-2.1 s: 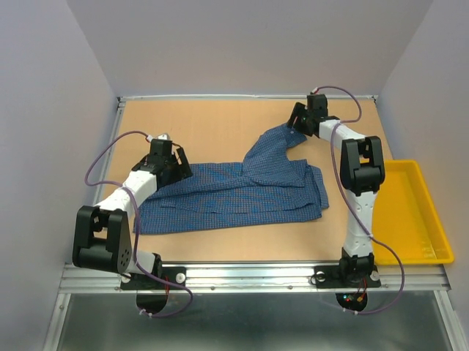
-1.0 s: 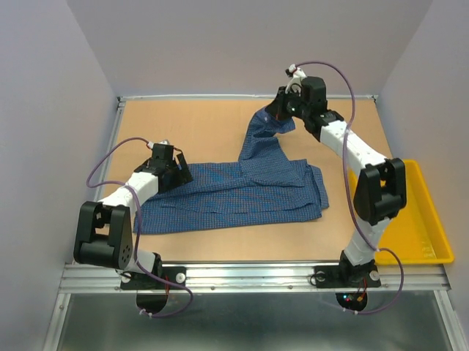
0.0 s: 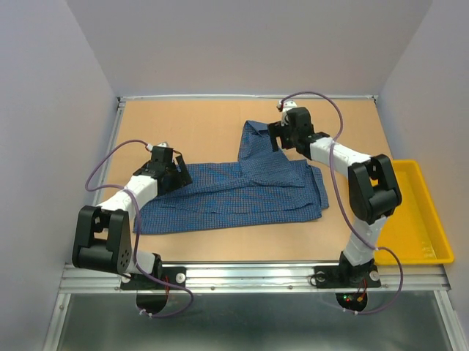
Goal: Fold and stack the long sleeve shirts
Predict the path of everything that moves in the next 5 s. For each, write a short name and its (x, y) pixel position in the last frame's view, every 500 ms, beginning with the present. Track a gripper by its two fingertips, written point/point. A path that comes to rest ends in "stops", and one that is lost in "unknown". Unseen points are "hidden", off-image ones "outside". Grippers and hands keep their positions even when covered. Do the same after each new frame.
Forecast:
blue checked long sleeve shirt: (239, 190) (239, 190) (239, 190) (238, 190) (233, 196) (232, 199) stops
robot's left gripper: (170, 189)/(189, 182) (172, 186)/(191, 180) (173, 186)/(191, 180) (172, 187)/(191, 180) (166, 177)/(185, 167) (171, 181)/(189, 172) (178, 193)/(195, 184) (174, 194)/(191, 184) (163, 188)/(181, 177) (169, 192)/(187, 182) (164, 194)/(179, 182)
robot's right gripper: (272, 143)/(291, 136) (282, 128)/(294, 122) (280, 124)/(281, 124) (271, 115)/(271, 115) (218, 201)/(218, 201) (253, 212)/(253, 212) (245, 225)/(245, 225) (213, 202)/(213, 202) (194, 196)/(194, 195) (217, 164)/(230, 154) (285, 185)/(294, 186)

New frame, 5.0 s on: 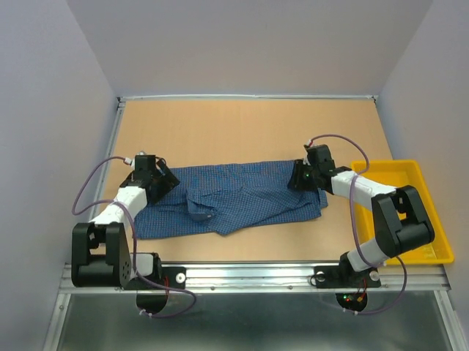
blue checked long sleeve shirt: (229, 198) (230, 177) (231, 173) (232, 170) (232, 170) (232, 170) (233, 170) (233, 170) (235, 172) stops
robot's left gripper: (162, 195)/(177, 183) (163, 177)/(176, 164) (174, 164)/(193, 156) (185, 188)/(205, 181) (193, 186)/(207, 182) (199, 168)/(199, 168) (197, 146)/(197, 146) (236, 157)/(236, 157) (274, 212)/(274, 212) (289, 242)/(289, 242) (277, 184)/(277, 184)
robot's right gripper: (287, 186)/(295, 187) (294, 164)/(300, 168) (299, 143)/(311, 149) (293, 156)/(308, 162) (293, 157)/(308, 162) (293, 157)/(308, 162) (293, 158)/(308, 162) (295, 157)/(310, 162) (301, 149)/(318, 154) stops

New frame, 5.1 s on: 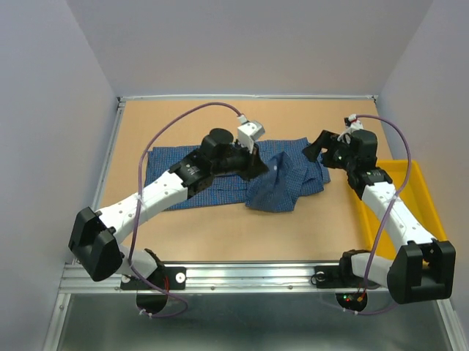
robot's left gripper: (269, 169)/(269, 169) (209, 150)/(209, 150) (200, 150)/(200, 150) (194, 131)/(194, 131) (176, 154)/(176, 154) (168, 171)/(168, 171) (161, 183)/(168, 176) (156, 168)/(170, 155) (177, 162)/(190, 154) (177, 171)/(189, 163) (182, 148)/(193, 139)
robot's right gripper: (303, 150)/(320, 154) (295, 158)/(311, 161) (280, 169)/(293, 168) (284, 166)/(298, 164) (285, 161)/(299, 159) (284, 161)/(299, 160) (284, 160)/(299, 159) (264, 144)/(278, 145) (260, 143)/(273, 148) (292, 153)/(301, 161) (291, 128)/(299, 135)

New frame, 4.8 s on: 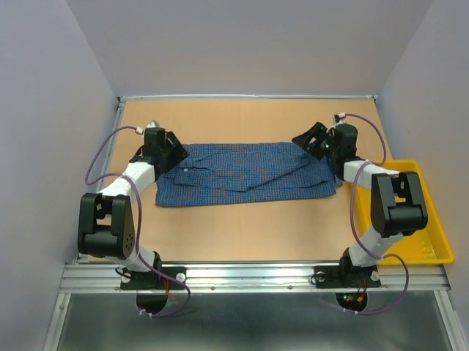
robot's left gripper: (176, 162)/(188, 153) (186, 161)/(196, 152) (177, 165)/(186, 155) (186, 148)/(199, 139) (193, 159)/(203, 150) (192, 160)/(203, 151) (187, 161)/(200, 151) (178, 138)/(197, 134) (176, 163)/(190, 157) (191, 200)/(204, 191) (191, 190)/(207, 183)
robot's right gripper: (293, 139)/(302, 146) (289, 138)/(297, 145) (302, 137)/(309, 145) (238, 150)/(245, 153) (238, 178)/(245, 181) (251, 162)/(258, 165) (275, 166)/(283, 170) (290, 167)/(303, 171) (293, 180)/(304, 182) (270, 133)/(282, 133) (269, 126)/(284, 126)

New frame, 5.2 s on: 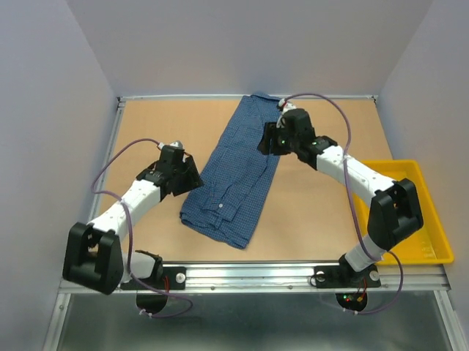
blue checked long sleeve shirt: (240, 173) (241, 171) (244, 170) (245, 169) (245, 169) (245, 170) (246, 174) (247, 157) (247, 139) (249, 133) (250, 130)
robot's left gripper: (189, 189)/(202, 183) (194, 200)/(200, 197) (204, 211)/(219, 206) (196, 217)/(212, 209) (202, 225)/(213, 218) (210, 225)/(212, 224) (211, 231)/(211, 231) (219, 196)/(219, 196) (218, 138)/(218, 138) (225, 127)/(225, 127) (225, 126)/(225, 126)
robot's right gripper: (257, 148)/(269, 147) (253, 184)/(262, 183) (278, 167)/(289, 165) (279, 195)/(294, 200) (274, 217)/(287, 225) (267, 224)/(271, 227) (274, 231)/(274, 231) (269, 200)/(269, 200) (274, 147)/(274, 147) (278, 139)/(278, 139) (277, 130)/(277, 130)

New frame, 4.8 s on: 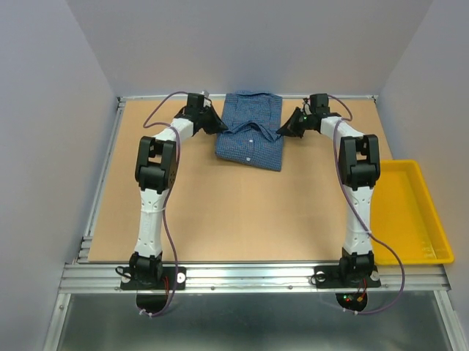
blue checked long sleeve shirt: (251, 131) (248, 129) (248, 129) (248, 129) (247, 132) (246, 146) (244, 160) (243, 164) stops
robot's left gripper: (226, 128)/(226, 128) (220, 128)/(225, 125) (204, 103)/(220, 94) (213, 143)/(227, 137) (215, 158)/(219, 156) (212, 188)/(219, 185) (219, 172)/(231, 167) (228, 201)/(233, 199) (219, 185)/(233, 179) (223, 202)/(234, 198) (211, 185)/(228, 178)
robot's right gripper: (278, 132)/(278, 132) (274, 123)/(280, 129) (283, 106)/(297, 111) (255, 143)/(267, 145) (258, 161)/(262, 162) (265, 190)/(268, 191) (260, 174)/(266, 176) (264, 201)/(269, 204) (258, 173)/(262, 175) (233, 156)/(237, 159) (242, 152)/(247, 154)

